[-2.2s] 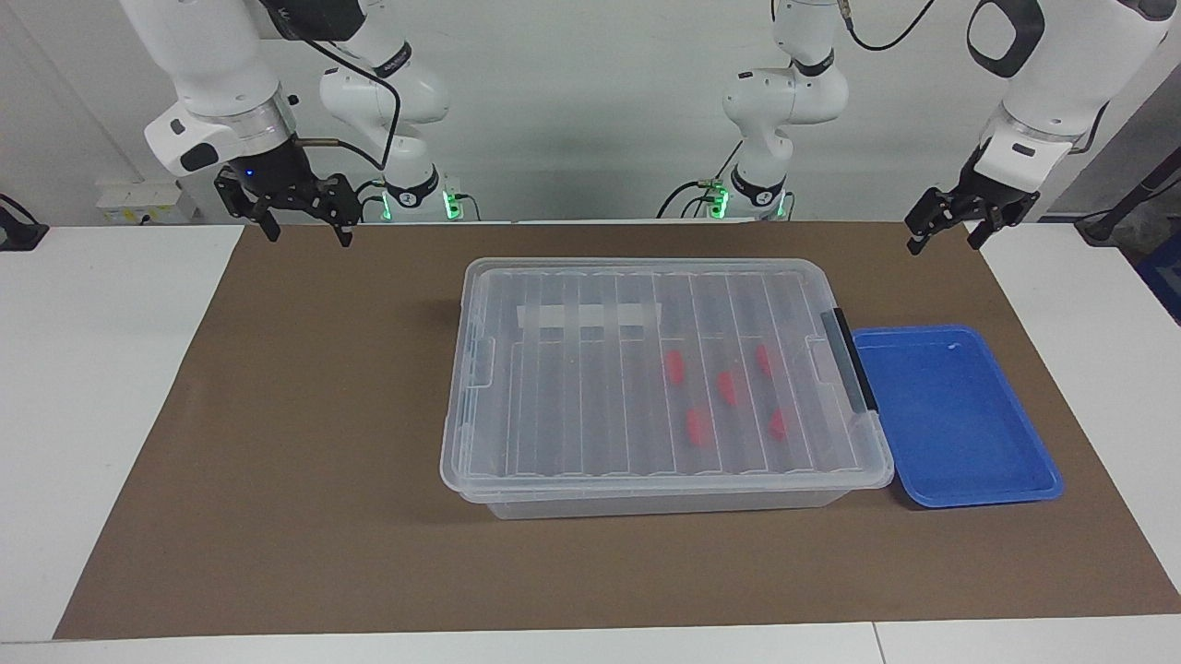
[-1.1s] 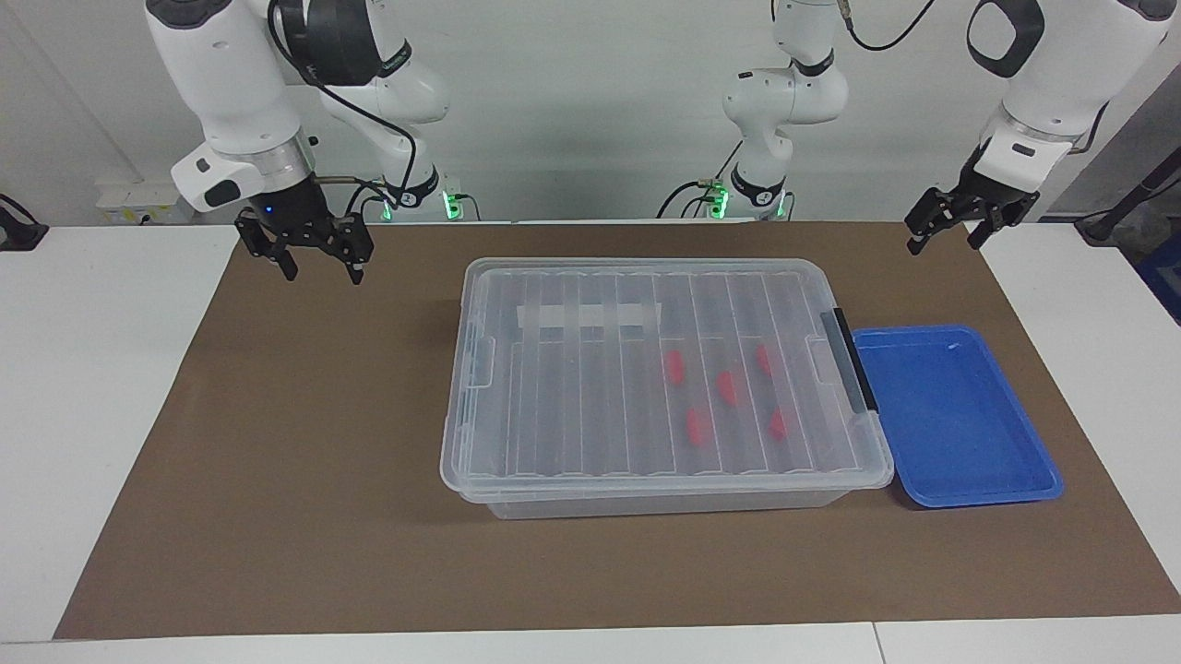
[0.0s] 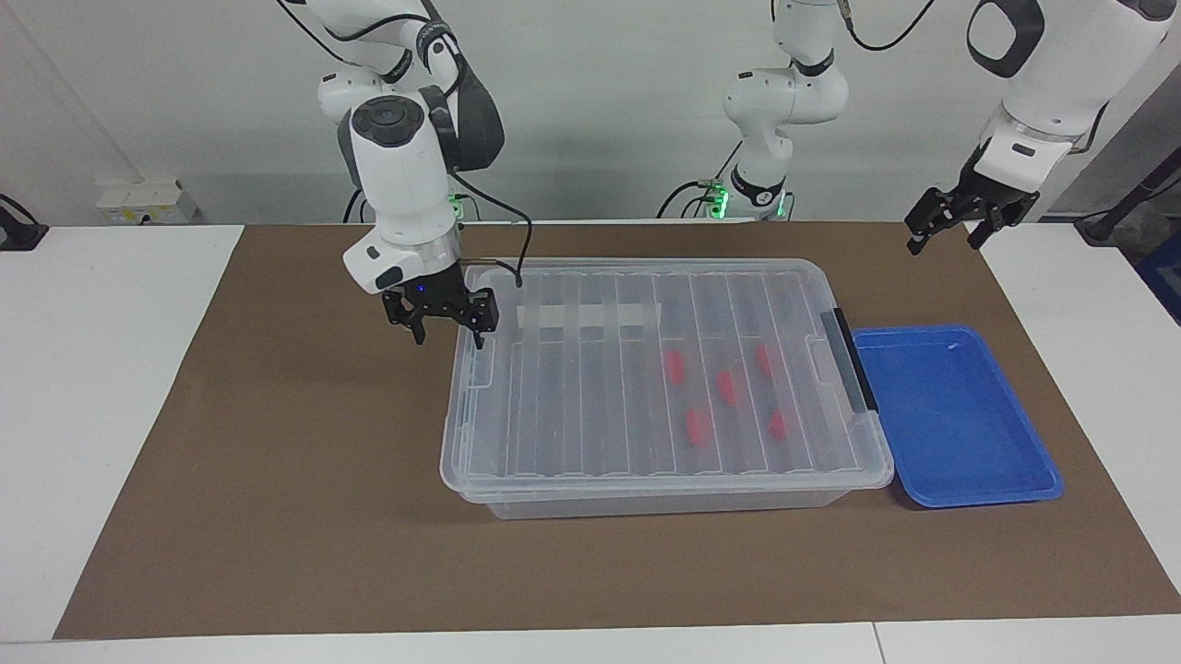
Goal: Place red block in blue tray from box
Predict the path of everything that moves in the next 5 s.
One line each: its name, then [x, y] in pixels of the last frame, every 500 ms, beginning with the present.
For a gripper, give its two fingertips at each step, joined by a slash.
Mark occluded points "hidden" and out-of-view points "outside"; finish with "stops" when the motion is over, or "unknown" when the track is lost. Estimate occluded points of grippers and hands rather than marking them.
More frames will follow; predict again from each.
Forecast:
clear plastic lid: [653, 365] [650, 365] [625, 366] [576, 367] [532, 367] [507, 365] stops
robot's left gripper: [917, 249]/[973, 243] [917, 249]/[973, 243] [917, 249]/[973, 243] [917, 249]/[973, 243] [917, 249]/[973, 243] [917, 249]/[973, 243] [901, 251]/[957, 245] [800, 275]/[851, 260] [754, 356]/[800, 341] [728, 389]/[773, 373] [714, 405]/[758, 389]
robot's right gripper: [423, 340]/[478, 345] [416, 344]/[470, 348] [388, 349]/[446, 349] [338, 354]/[399, 346] [294, 361]/[355, 345] [273, 363]/[334, 343] [269, 363]/[330, 342] [279, 331]/[343, 322] [310, 308]/[374, 310] [299, 276]/[364, 283] [278, 242]/[344, 251]

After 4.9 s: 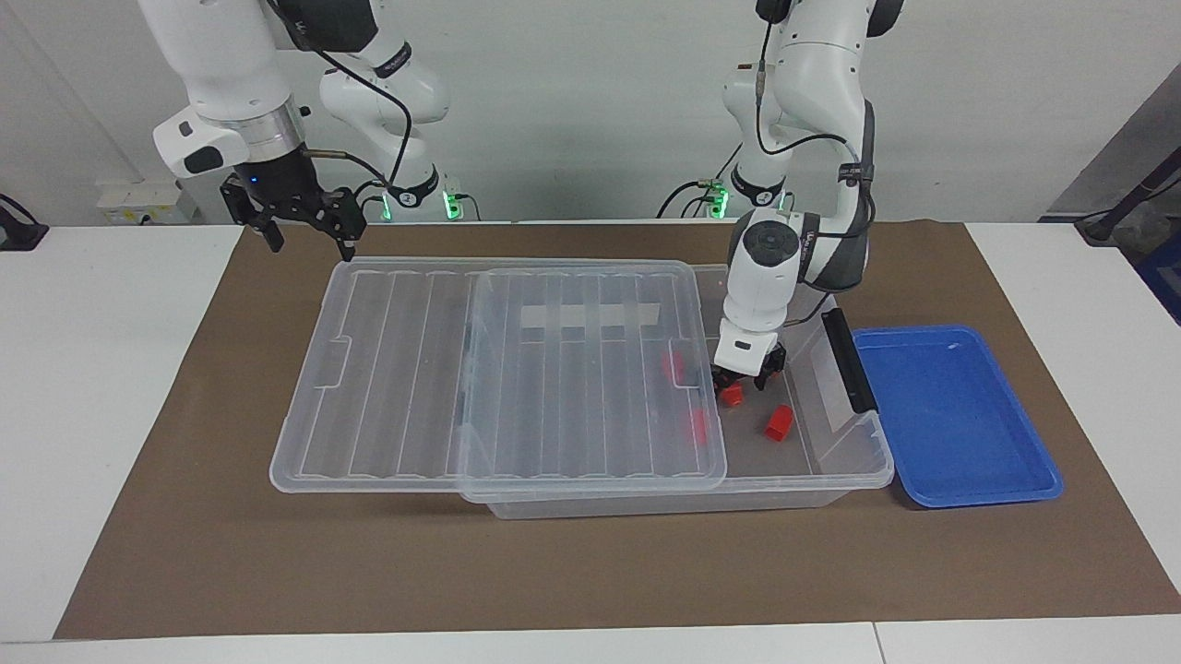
red block: [731, 391] [731, 391] [731, 391] [729, 389] [740, 388] [824, 357] [937, 334] [972, 362] [939, 391] [918, 404] [917, 406]
robot's left gripper: [714, 405]/[757, 389] [717, 404]/[754, 390] [711, 401]/[745, 389] [709, 396]/[737, 388] [726, 392]/[743, 388] [791, 351]/[811, 345] [930, 325]/[952, 323] [957, 373]/[978, 372] [924, 397]/[943, 397] [905, 405]/[924, 405] [906, 407]/[925, 407]
robot's right gripper: [281, 247]/[347, 256] [281, 239]/[348, 246] [282, 239]/[348, 246] [283, 239]/[348, 247] [283, 240]/[349, 247] [284, 240]/[350, 247] [284, 240]/[350, 247] [283, 241]/[349, 248] [275, 257]/[342, 264] [247, 311]/[310, 319] [245, 359]/[270, 362]

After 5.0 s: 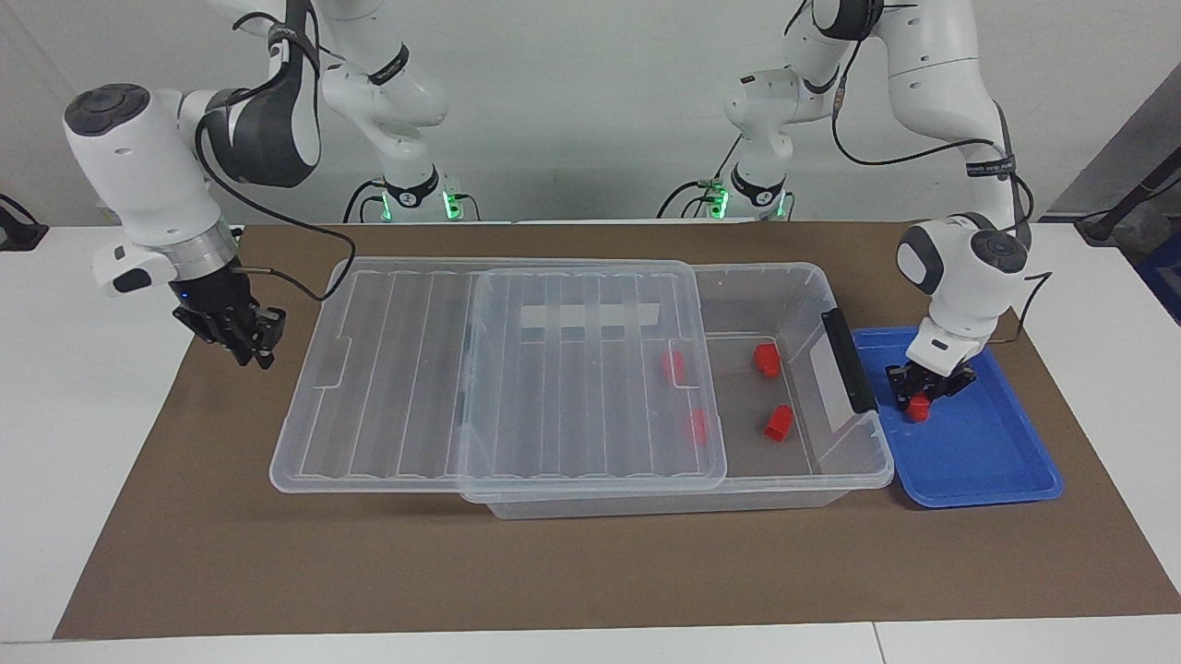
clear plastic lid: [502, 367] [502, 367] [503, 367] [533, 367] [578, 367] [623, 367] [649, 365] stops
robot's left gripper: [906, 407]/[925, 407] [898, 406]/[932, 405] [898, 401]/[943, 400] [928, 329]/[989, 327] [915, 275]/[979, 275] [898, 244]/[963, 246] [877, 245]/[942, 249] stops
robot's right gripper: [247, 360]/[269, 364] [270, 377]/[271, 377] [288, 383]/[289, 383] [318, 382]/[318, 382] [373, 374]/[374, 374] [423, 364]/[424, 364] [448, 357]/[449, 357] [452, 356]/[453, 356] [413, 350]/[414, 350] [342, 312]/[369, 312] [288, 247]/[356, 254]

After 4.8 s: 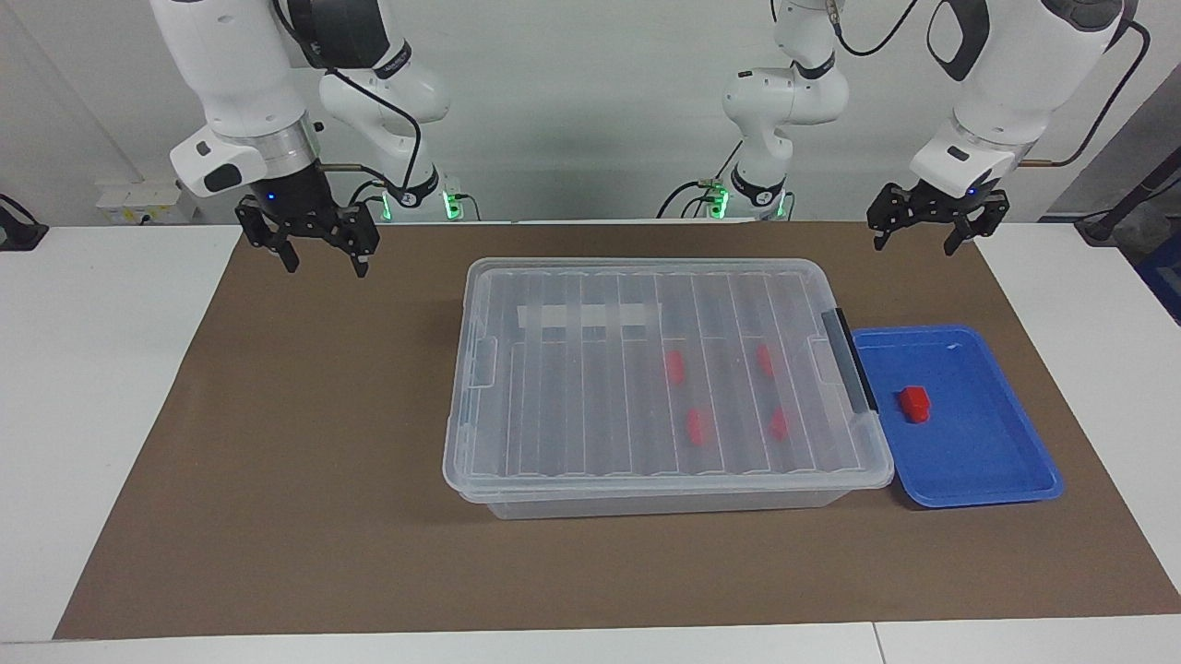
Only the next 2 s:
robot's right gripper: [298, 268]/[360, 273] [290, 242]/[357, 252] stops

